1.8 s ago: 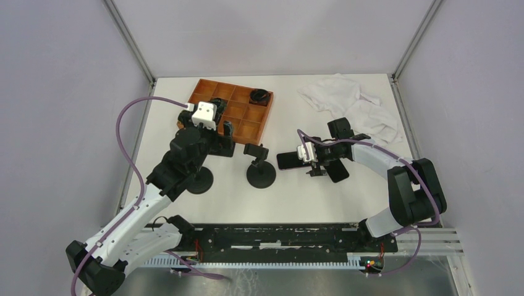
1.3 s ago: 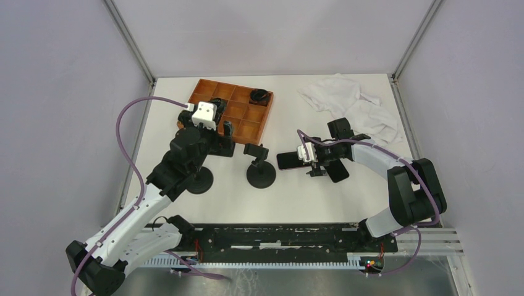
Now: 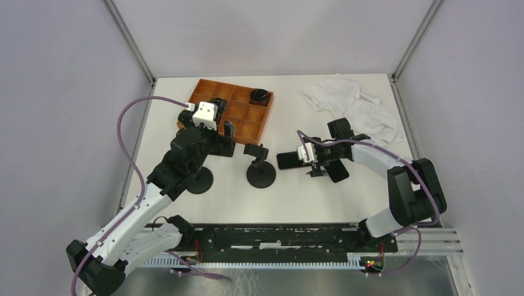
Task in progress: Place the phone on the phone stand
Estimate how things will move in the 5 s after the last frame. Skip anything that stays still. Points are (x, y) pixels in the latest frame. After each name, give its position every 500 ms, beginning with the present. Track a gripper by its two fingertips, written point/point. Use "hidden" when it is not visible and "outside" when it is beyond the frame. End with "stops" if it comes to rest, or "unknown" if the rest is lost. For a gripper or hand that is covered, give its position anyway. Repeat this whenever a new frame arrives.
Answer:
robot's right gripper: (307, 173)/(302, 151) (307, 173)/(302, 150) (307, 173)/(302, 151) (307, 173)/(302, 151) (308, 174)/(302, 152) (301, 172)/(293, 151) (293, 167)/(291, 147) stops

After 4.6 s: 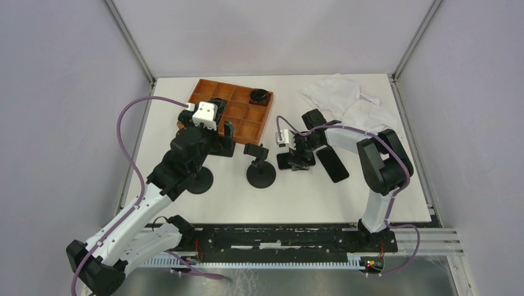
robot's left gripper: (207, 121)/(233, 126) (207, 121)/(233, 126) (207, 121)/(233, 126) (207, 121)/(233, 126) (207, 121)/(232, 126) (207, 121)/(232, 126) (207, 121)/(232, 126) (207, 121)/(232, 126) (212, 121)/(237, 126) (231, 115)/(252, 117) (258, 120)/(277, 121)
robot's right gripper: (293, 170)/(291, 150) (292, 170)/(290, 151) (292, 170)/(290, 151) (292, 168)/(290, 153) (292, 168)/(291, 152) (296, 167)/(296, 153) (297, 166)/(298, 151) (297, 166)/(299, 151) (297, 165)/(299, 151) (298, 160)/(300, 147) (298, 156)/(301, 143)

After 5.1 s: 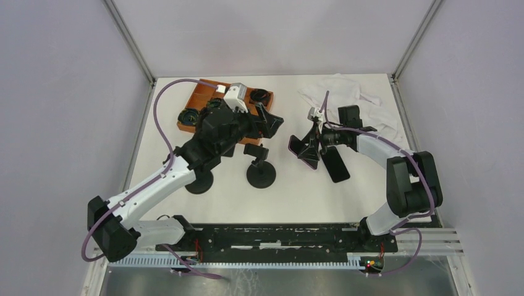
black phone with purple edge: (304, 152) (305, 148) (306, 143) (306, 140) (305, 142) (297, 140) (290, 157) (293, 171) (295, 179) stops
robot's left gripper: (263, 118)/(282, 119) (274, 115)/(292, 114) (286, 125)/(301, 124) (297, 133)/(304, 132) (301, 136)/(301, 136) (293, 133)/(293, 133) (286, 152)/(286, 152) (292, 166)/(292, 166) (294, 173)/(294, 173) stops
robot's right gripper: (298, 155)/(301, 142) (301, 149)/(304, 135) (301, 144)/(305, 130) (302, 144)/(305, 128) (304, 147)/(306, 133) (314, 168)/(315, 142) (314, 188)/(314, 163) (313, 191)/(312, 166) stops

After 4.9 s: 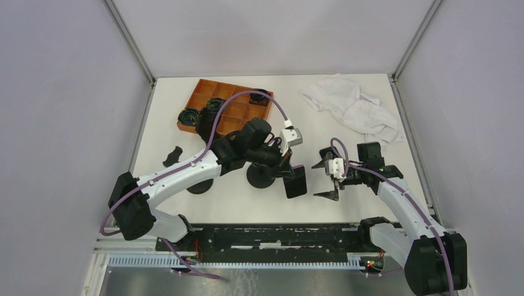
robot's left gripper: (295, 175)/(295, 175) (295, 176)/(295, 176) (295, 177)/(295, 177) (294, 178)/(294, 178) (295, 179)/(295, 179) (293, 169)/(296, 181) (278, 150)/(289, 171) (269, 162)/(280, 181) (277, 179)/(284, 193) (280, 182)/(286, 194) (294, 181)/(296, 184)
robot's right gripper: (313, 193)/(311, 168) (313, 194)/(311, 169) (312, 194)/(311, 169) (306, 197)/(302, 174) (297, 181)/(296, 175) (297, 181)/(297, 180) (302, 177)/(302, 176) (303, 177)/(303, 176) (303, 177)/(303, 176) (301, 168)/(300, 167) (299, 173)/(298, 172)

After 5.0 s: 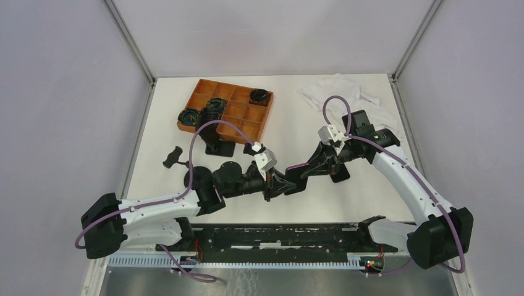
black phone with purple edge: (296, 178) (295, 180) (294, 175) (303, 159) (297, 160) (298, 161) (298, 163) (298, 161) (292, 156) (263, 131) (261, 103)
robot's left gripper: (295, 182)/(296, 184) (293, 187)/(293, 187) (295, 177)/(295, 177) (302, 165)/(302, 165) (296, 166)/(296, 166) (296, 166)/(297, 166) (296, 138)/(300, 150) (298, 151)/(300, 160) (301, 153)/(301, 153) (259, 121)/(259, 122) (262, 93)/(262, 93)
robot's right gripper: (299, 173)/(299, 172) (300, 186)/(294, 170) (297, 190)/(291, 168) (297, 180)/(290, 157) (297, 179)/(292, 159) (294, 177)/(294, 176) (293, 177)/(293, 176) (293, 176)/(293, 174) (294, 179)/(292, 173) (296, 183)/(294, 157) (281, 177)/(282, 153)

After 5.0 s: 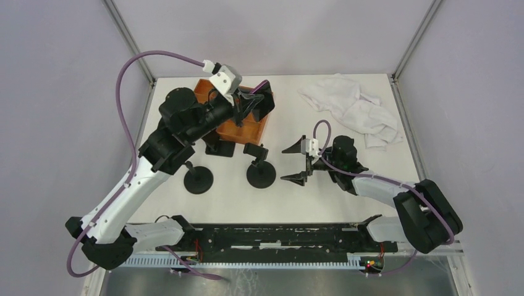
black phone with purple edge: (261, 101) (251, 97) (251, 97) (251, 98) (248, 107) (243, 117) (244, 124) (246, 125) (244, 127) (239, 126) (233, 121)
black round-base phone stand: (260, 167) (260, 167) (260, 167) (260, 167) (263, 168) (269, 169) (273, 163) stops
robot's left gripper: (262, 93)/(263, 94) (250, 91)/(250, 92) (249, 90)/(250, 91) (250, 91)/(250, 91) (244, 100)/(245, 101) (240, 112)/(240, 112) (242, 117)/(242, 117) (243, 118)/(243, 119) (241, 119)/(242, 120) (236, 119)/(236, 120) (229, 113)/(230, 113)
robot's right gripper: (280, 177)/(282, 152) (268, 176)/(270, 153) (255, 175)/(258, 156) (250, 170)/(253, 155) (253, 168)/(256, 158) (267, 173)/(266, 161) (272, 166)/(267, 156) (280, 171)/(269, 154) (290, 166)/(285, 145) (309, 155)/(315, 131) (301, 148)/(310, 126)

